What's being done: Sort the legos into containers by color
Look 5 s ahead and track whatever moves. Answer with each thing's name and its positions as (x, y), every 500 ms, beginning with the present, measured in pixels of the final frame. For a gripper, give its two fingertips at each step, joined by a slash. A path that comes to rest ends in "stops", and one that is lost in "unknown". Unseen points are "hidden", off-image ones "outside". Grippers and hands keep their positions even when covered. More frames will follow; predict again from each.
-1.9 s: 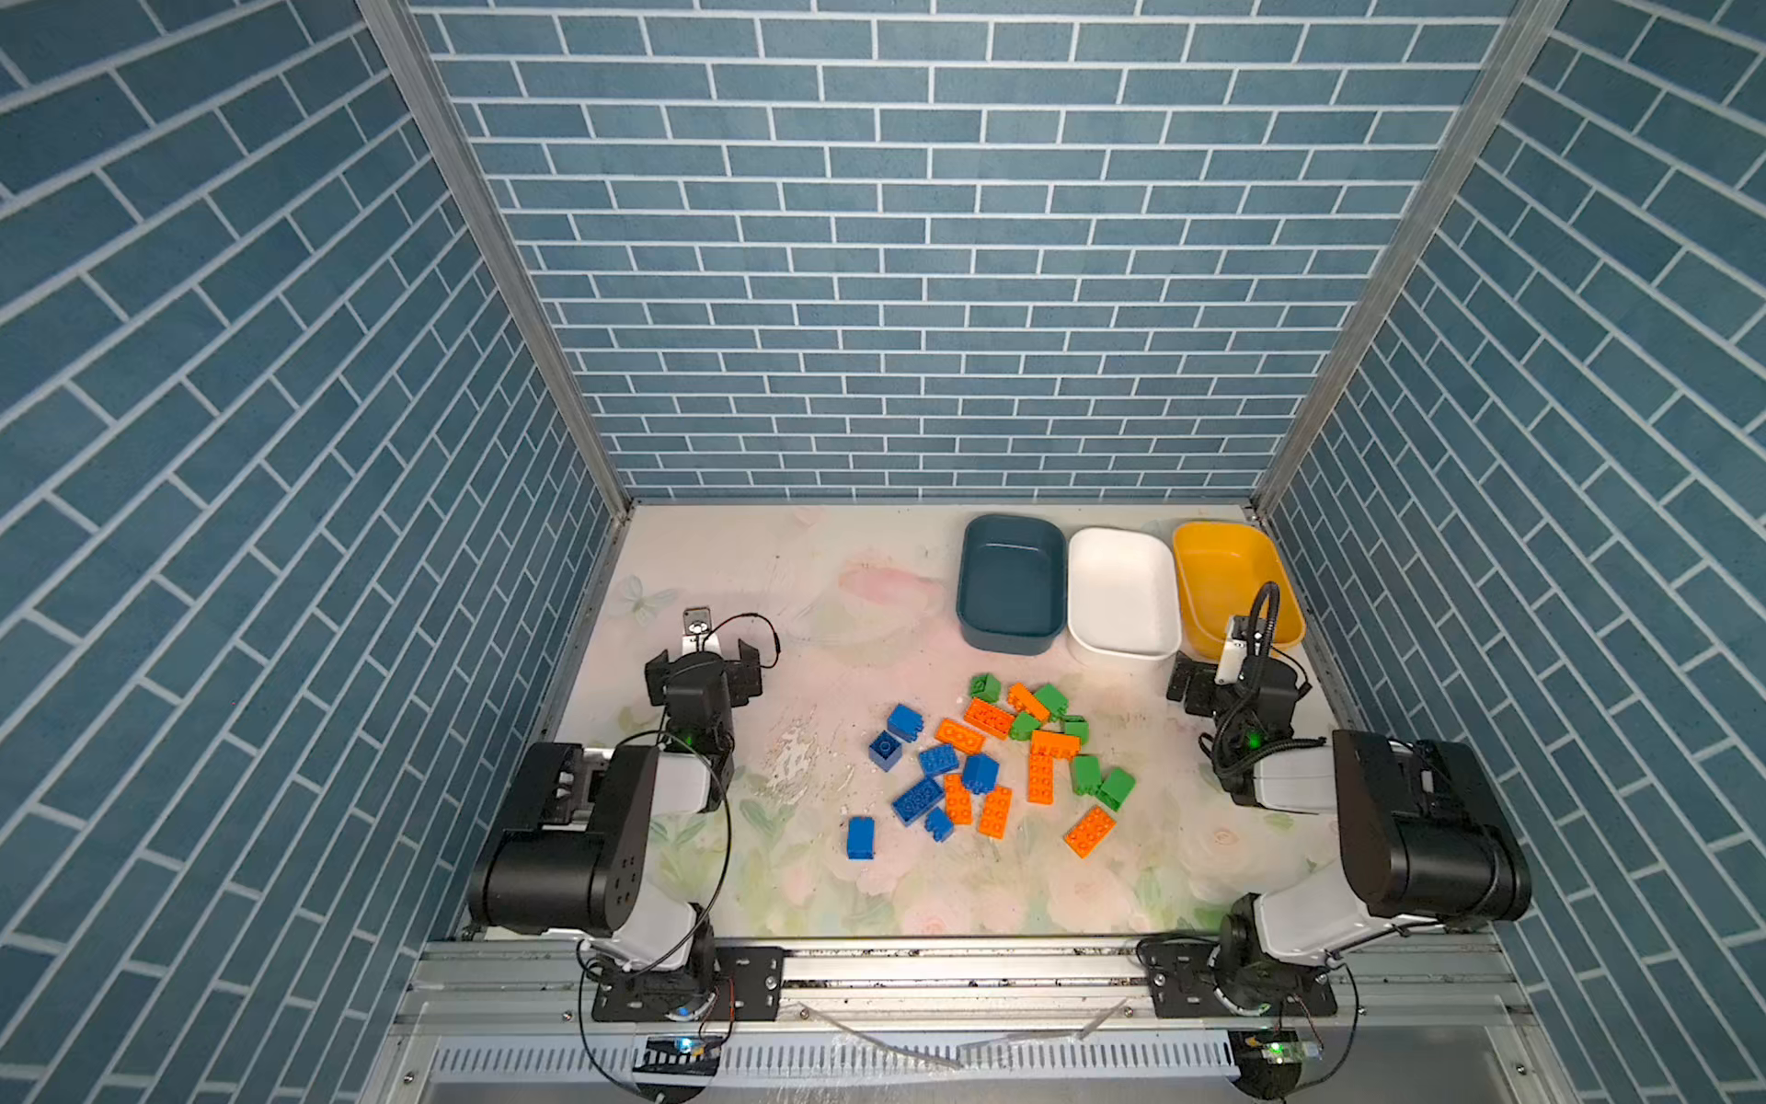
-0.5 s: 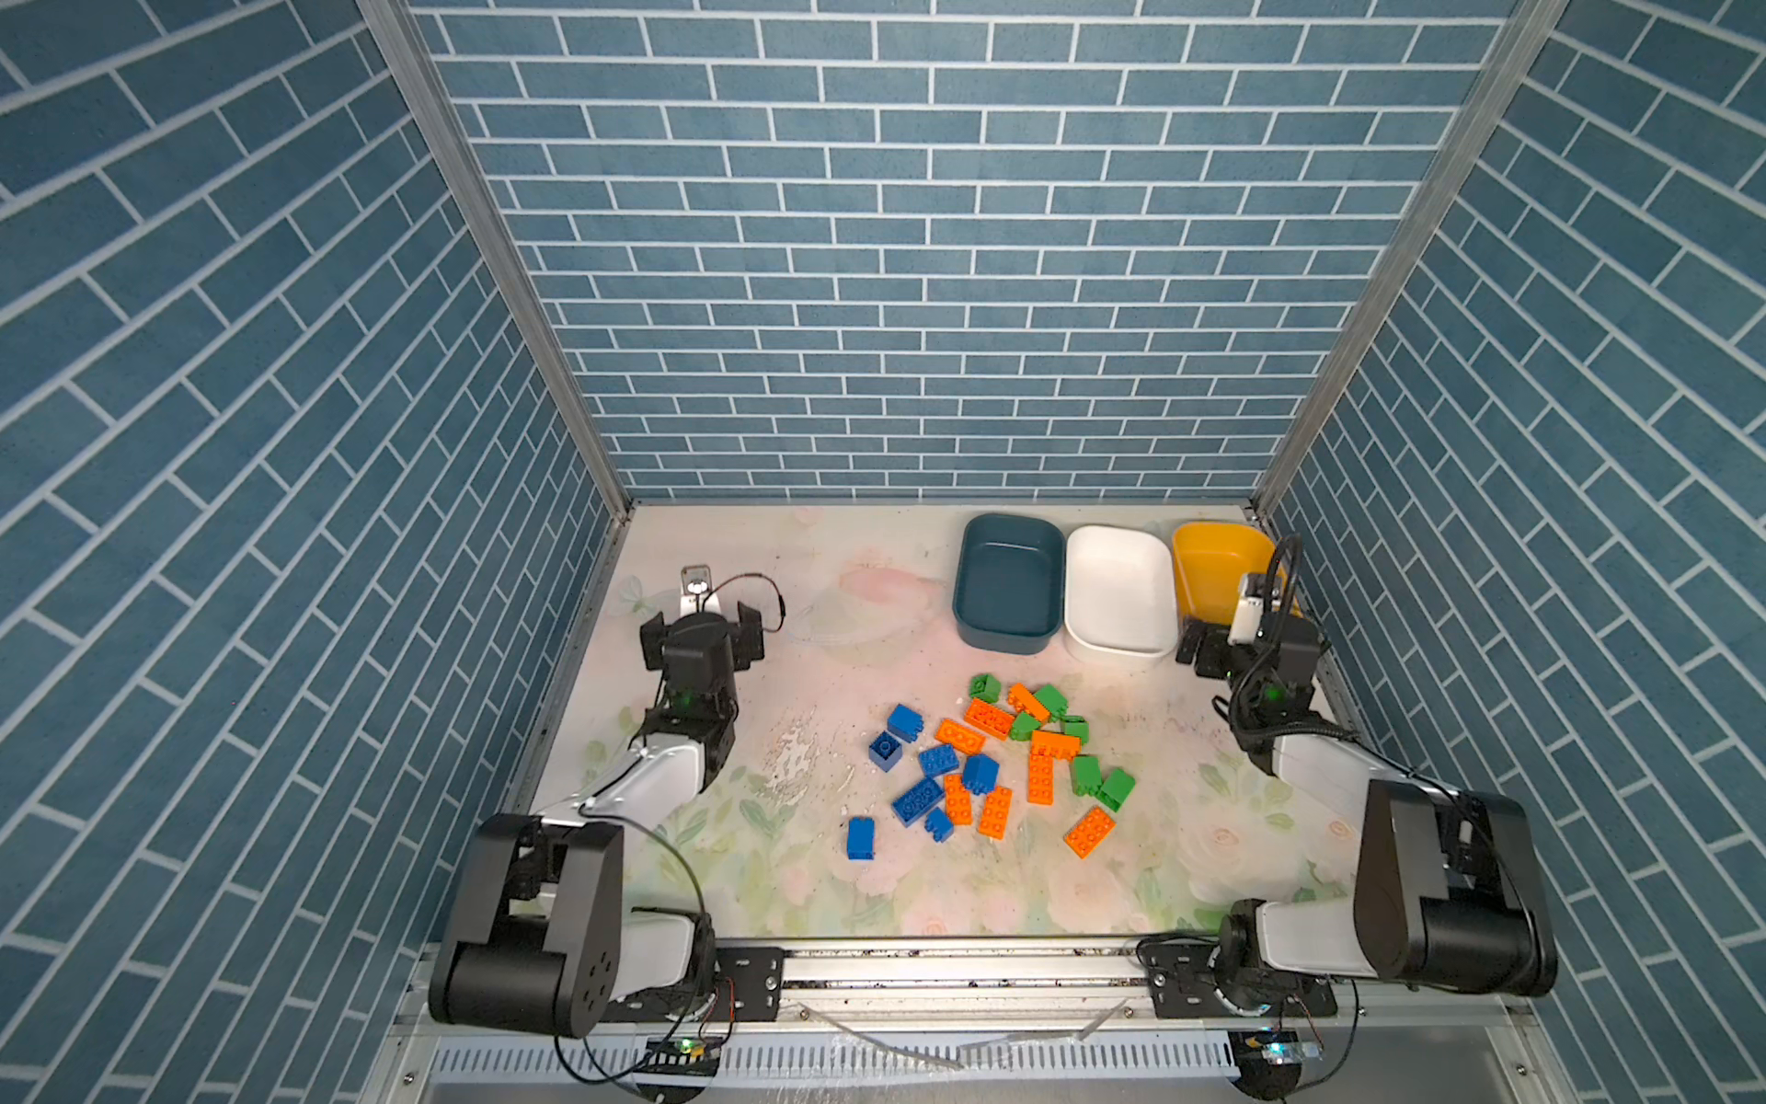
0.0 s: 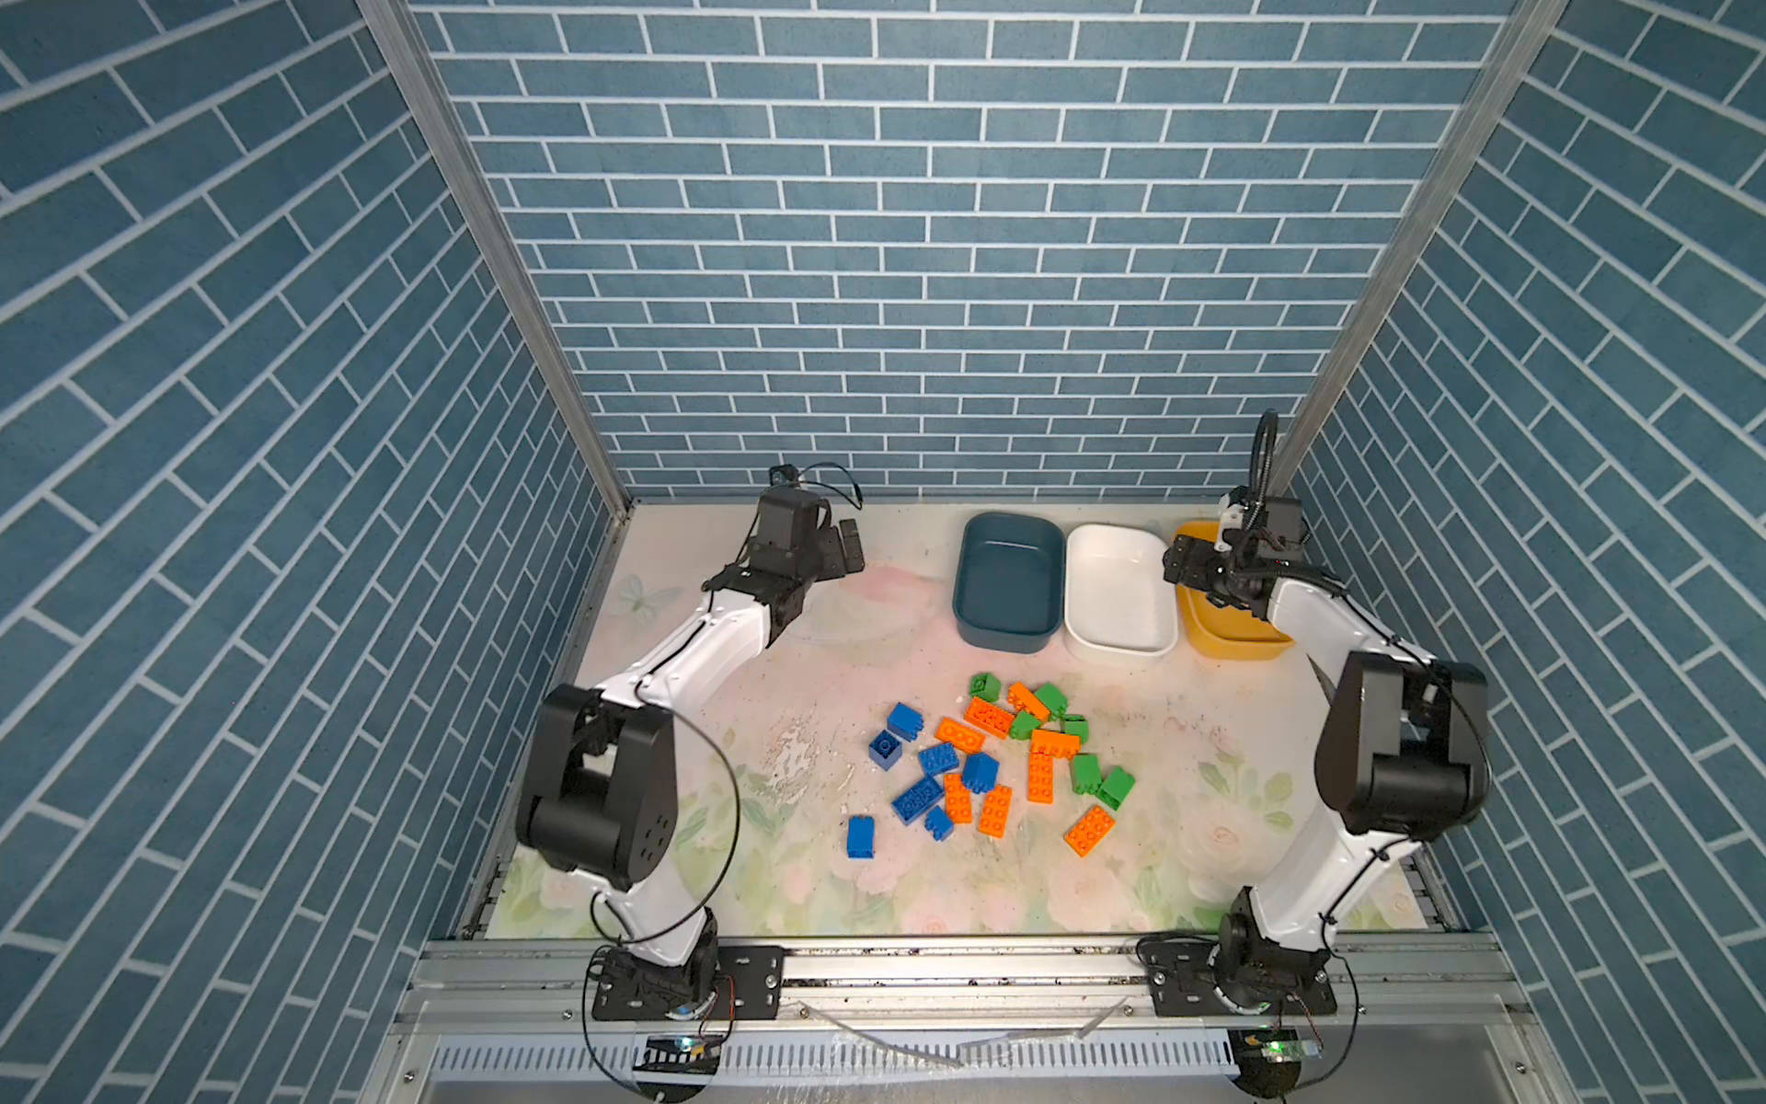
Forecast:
dark teal container: (1010, 580) (1010, 580) (960, 580) (917, 592) (887, 599) stops
white container: (1120, 591) (1120, 591) (1065, 588) (1022, 591) (993, 595) stops
yellow container: (1236, 588) (1233, 588) (1175, 591) (1129, 585) (1098, 584) stops
robot's left gripper: (787, 544)/(851, 534) (897, 582)/(952, 576) (908, 590)/(961, 585) (857, 616)/(915, 613) (827, 625)/(885, 624) (804, 623)/(866, 620) (839, 709)/(905, 720) (870, 736)/(915, 760) (875, 748)/(894, 761) (883, 718)/(903, 729) (880, 605)/(902, 606)
robot's right gripper: (1167, 557)/(1220, 572) (1151, 584)/(1180, 592) (1099, 600)/(1119, 603) (1041, 602)/(1061, 602) (1016, 607)/(1042, 609) (1019, 596)/(1078, 602) (1049, 627)/(1110, 638) (1053, 622)/(1114, 631) (1070, 617)/(1134, 626) (1077, 621)/(1142, 631) (1078, 632)/(1143, 641)

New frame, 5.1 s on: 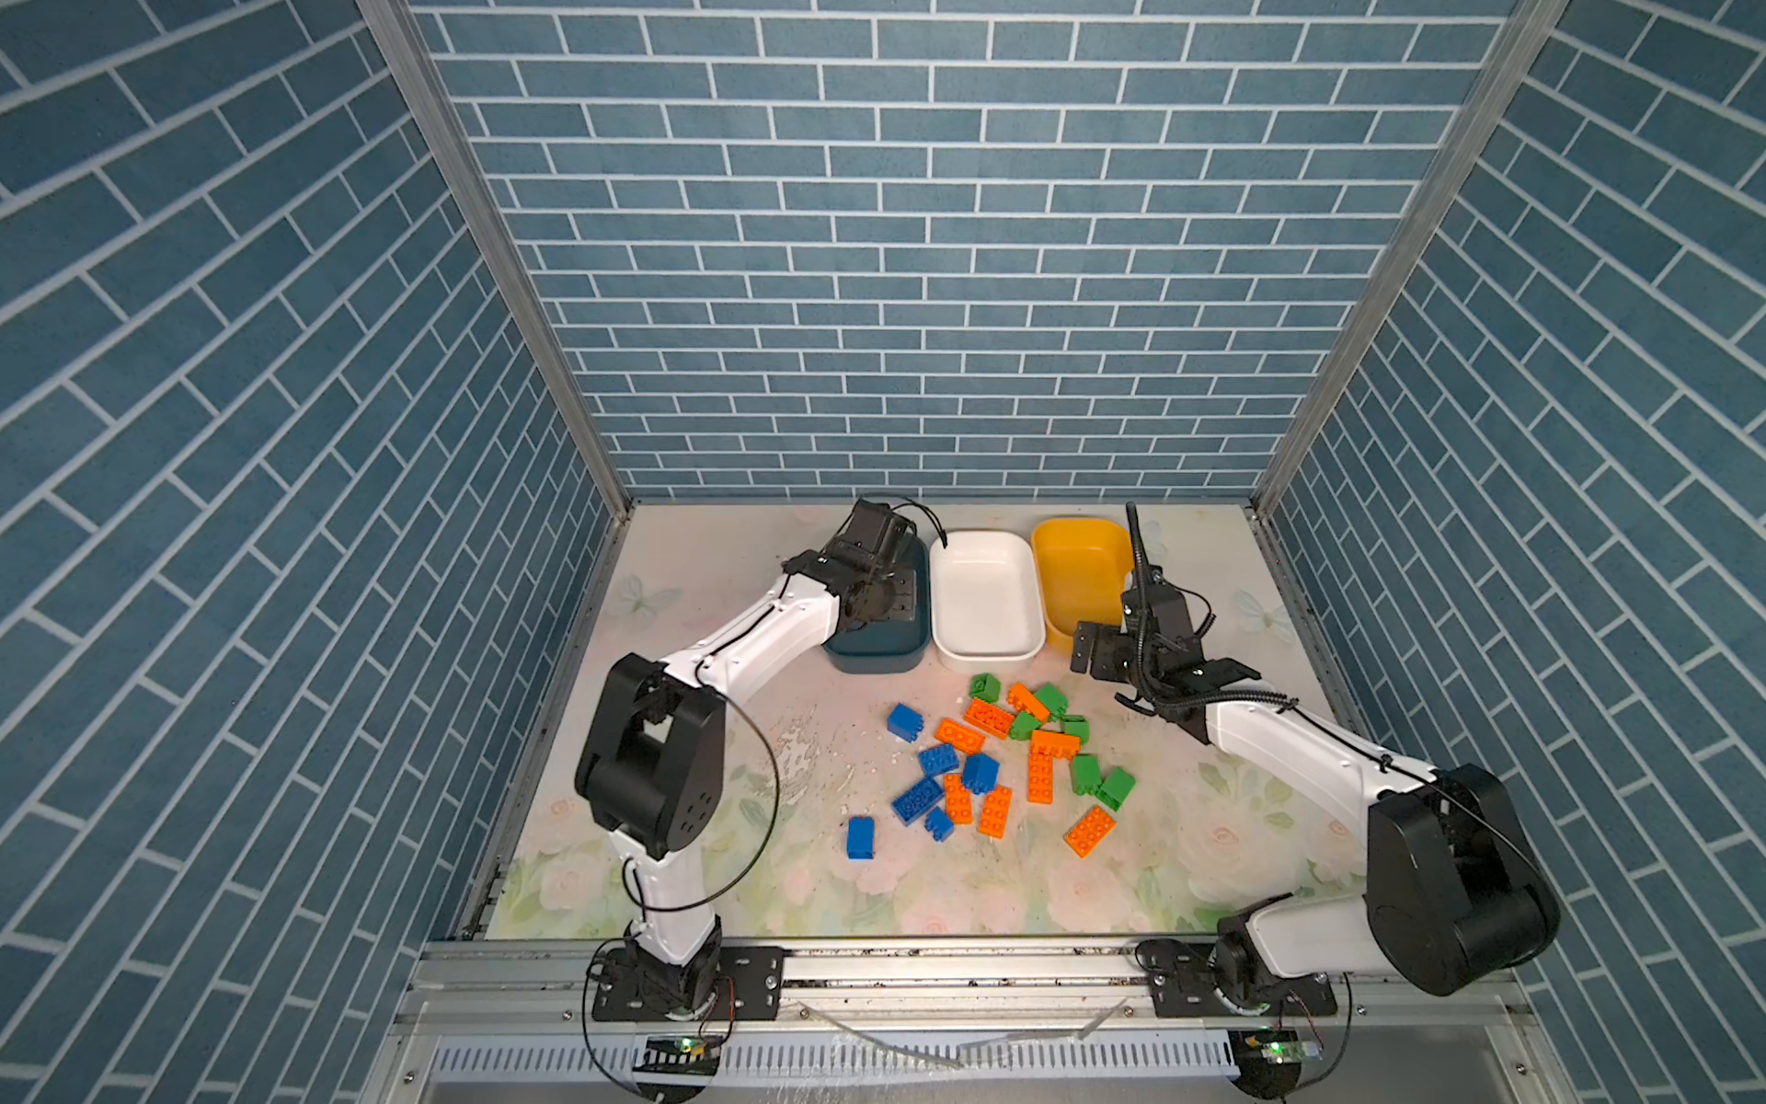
long orange brick: (1054, 745) (1054, 745) (1054, 745) hidden hidden hidden (1015, 676) (999, 617) (982, 590) (968, 593) (966, 593)
robot's left gripper: (882, 597)/(903, 598) (878, 582)/(919, 580) (864, 586)/(927, 582) (831, 596)/(897, 587) (824, 599)/(890, 588) (820, 603)/(886, 592) (813, 605)/(880, 593) (810, 613)/(877, 600) (805, 635)/(872, 622) stops
robot's right gripper: (1077, 636)/(1142, 645) (1066, 664)/(1129, 669) (1053, 699)/(1106, 696) (1035, 757)/(1069, 727) (1039, 755)/(1055, 730) (1046, 756)/(1052, 743) (1029, 726)/(1035, 713) (991, 610)/(1002, 604) (967, 566)/(993, 561) (1006, 605)/(1054, 600) (1059, 695)/(1107, 694)

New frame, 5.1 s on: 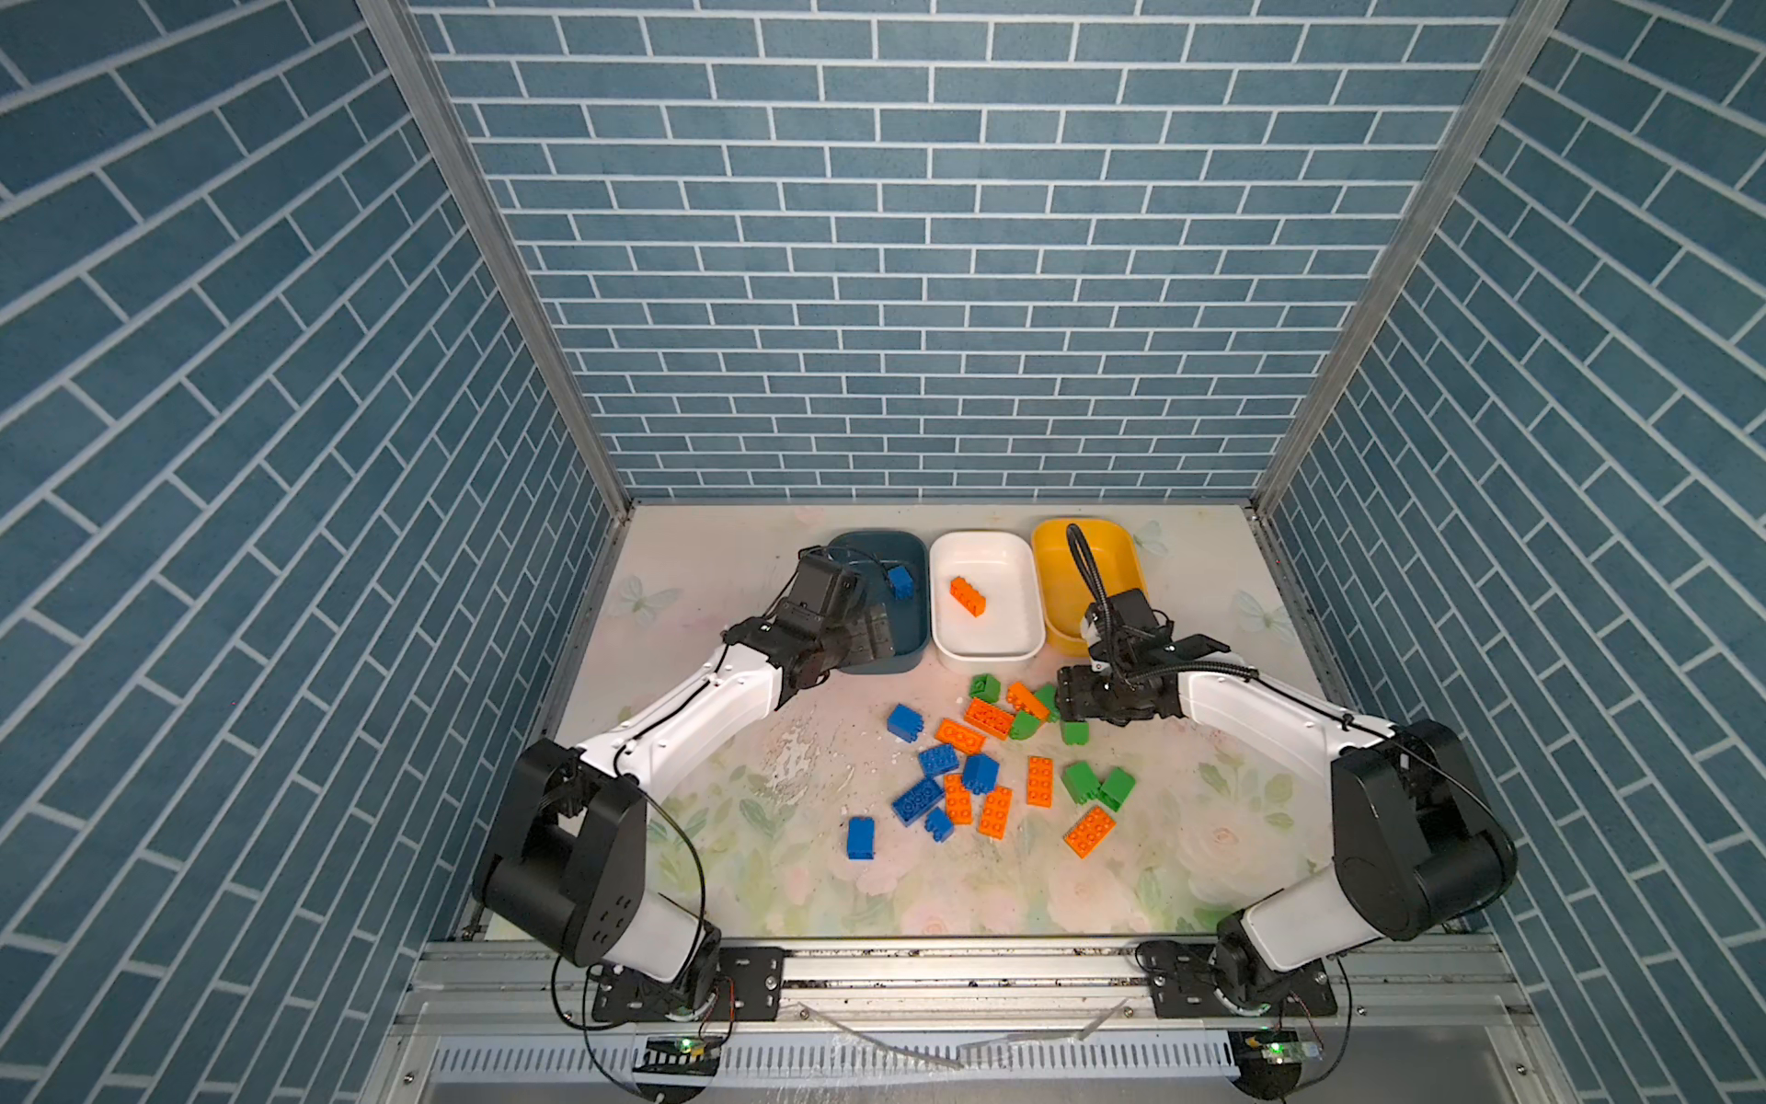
small green brick: (1073, 729) hidden hidden hidden hidden hidden hidden (1060, 591) stops
robot's left gripper: (818, 641)/(883, 627) (822, 642)/(886, 628) (827, 639)/(895, 631) (854, 631)/(924, 630) (881, 639)/(949, 641) (892, 669)/(958, 676) (884, 705)/(949, 717) (891, 716)/(938, 731) (892, 720)/(927, 734) (897, 720)/(924, 729) (893, 678)/(922, 684)
robot's right gripper: (1058, 701)/(1106, 701) (1056, 725)/(1091, 724) (1065, 733)/(1088, 731) (1065, 694)/(1086, 692) (1080, 636)/(1099, 640) (1070, 587)/(1089, 589) (1054, 570)/(1096, 574) (1053, 561)/(1113, 567) (1083, 589)/(1147, 602) (1111, 613)/(1178, 628) (1096, 624)/(1161, 634)

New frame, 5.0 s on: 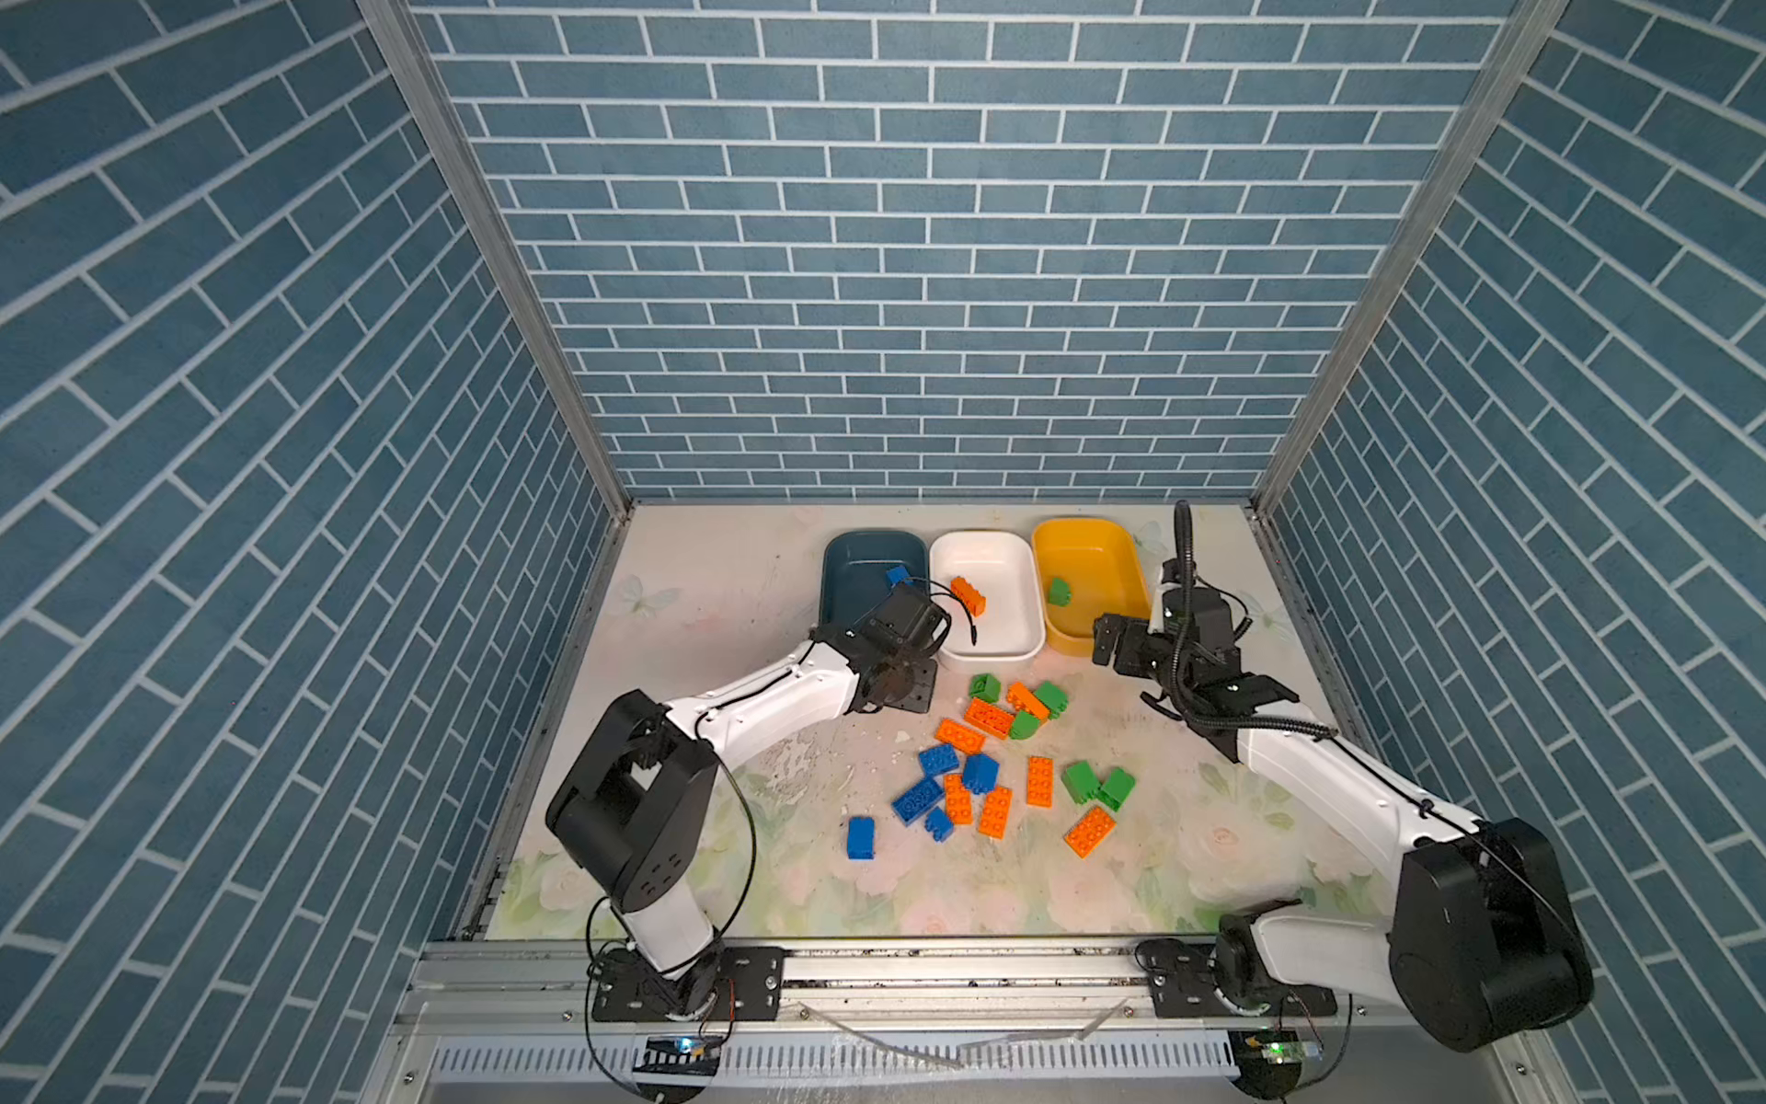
long orange brick: (1027, 701) (1027, 701) (1027, 701) (1027, 701) (1027, 701) (1027, 701) (1028, 703) (1032, 707) hidden hidden (952, 632)
robot's left gripper: (893, 682)/(923, 688) (869, 622)/(898, 620) (868, 595)/(895, 592) (859, 604)/(920, 597) (862, 607)/(924, 598) (843, 627)/(906, 615) (837, 625)/(900, 611) (839, 624)/(901, 611) (837, 617)/(898, 602) (850, 628)/(909, 616) (875, 635)/(937, 631)
robot's right gripper: (1098, 623)/(1163, 633) (1077, 631)/(1140, 638) (1042, 651)/(1102, 649) (1034, 670)/(1094, 664) (1035, 708)/(1086, 702) (1009, 686)/(1037, 680) (1003, 698)/(1025, 692) (1017, 689)/(1031, 684) (1000, 646)/(1013, 642) (970, 588)/(984, 586) (972, 605)/(1017, 598)

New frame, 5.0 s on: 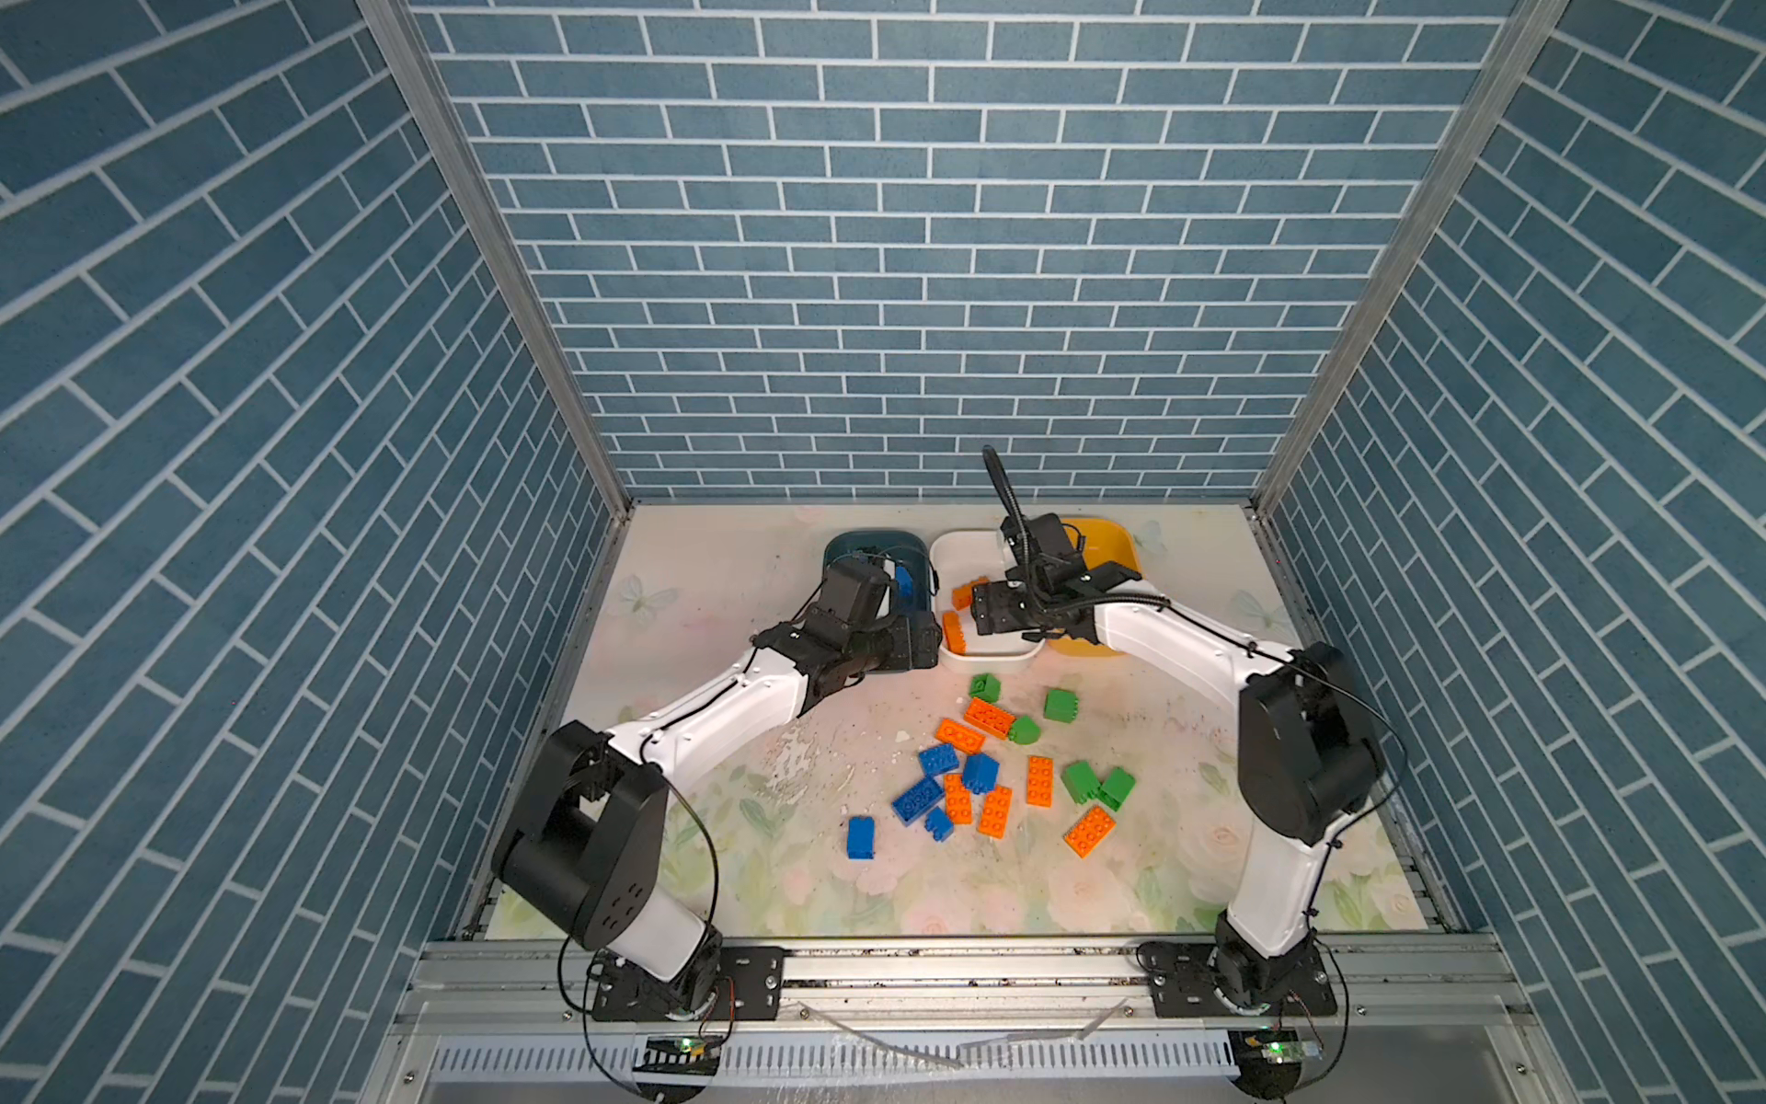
small green brick: (1060, 704) (1060, 704) hidden hidden hidden hidden hidden hidden (1093, 624) stops
robot's left gripper: (878, 636)/(940, 634) (934, 641)/(996, 648) (936, 640)/(999, 647) (929, 639)/(993, 646) (924, 638)/(988, 645) (922, 637)/(986, 643) (913, 655)/(978, 661) (885, 734)/(950, 751) (895, 794)/(935, 813) (904, 791)/(938, 810) (904, 794)/(924, 805)
robot's right gripper: (973, 609)/(1025, 601) (1035, 673)/(1096, 676) (1039, 697)/(1090, 692) (1044, 698)/(1079, 701) (1045, 687)/(1072, 688) (1044, 654)/(1071, 656) (1071, 599)/(1097, 604) (1074, 582)/(1109, 586) (1065, 569)/(1127, 578) (1068, 578)/(1130, 587) (1068, 584)/(1130, 594)

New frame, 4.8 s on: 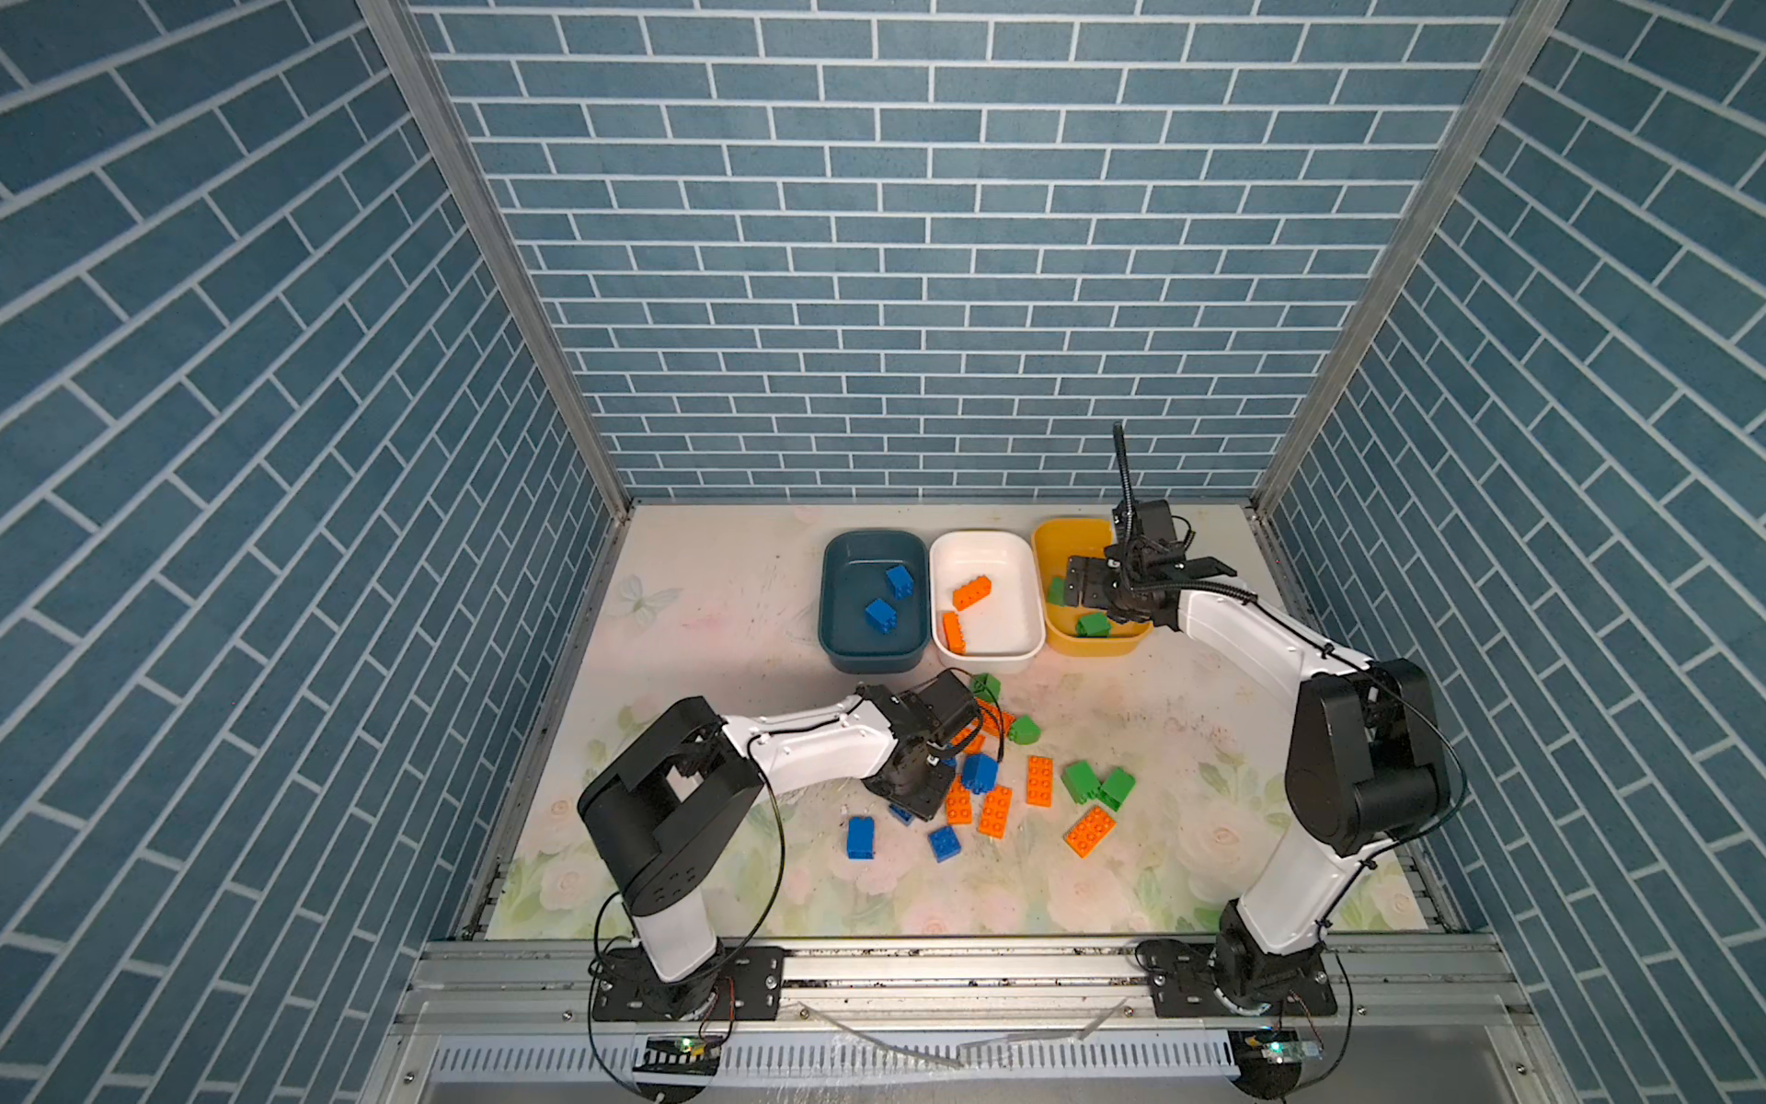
long blue brick: (916, 798) hidden hidden hidden (850, 627) (850, 627) (850, 627) (850, 627) (850, 627) (850, 627) hidden
long orange brick: (988, 718) (988, 718) (988, 718) (988, 718) (988, 718) (988, 718) (988, 718) (980, 683) (963, 632) (991, 599) hidden
robot's left gripper: (904, 792)/(931, 807) (899, 785)/(919, 796) (879, 663)/(901, 666) (859, 601)/(881, 600) (836, 599)/(896, 591) (824, 612)/(889, 600) (815, 616)/(881, 604) (814, 603)/(880, 589) (811, 615)/(876, 599) (812, 626)/(877, 608) (815, 631)/(881, 616)
robot's right gripper: (1068, 582)/(1129, 590) (1068, 587)/(1131, 597) (1028, 626)/(1088, 618) (999, 688)/(1048, 664) (986, 737)/(1015, 711) (979, 735)/(998, 709) (985, 734)/(995, 717) (976, 693)/(986, 676) (957, 642)/(971, 629) (983, 608)/(1000, 601) (991, 618)/(1034, 603)

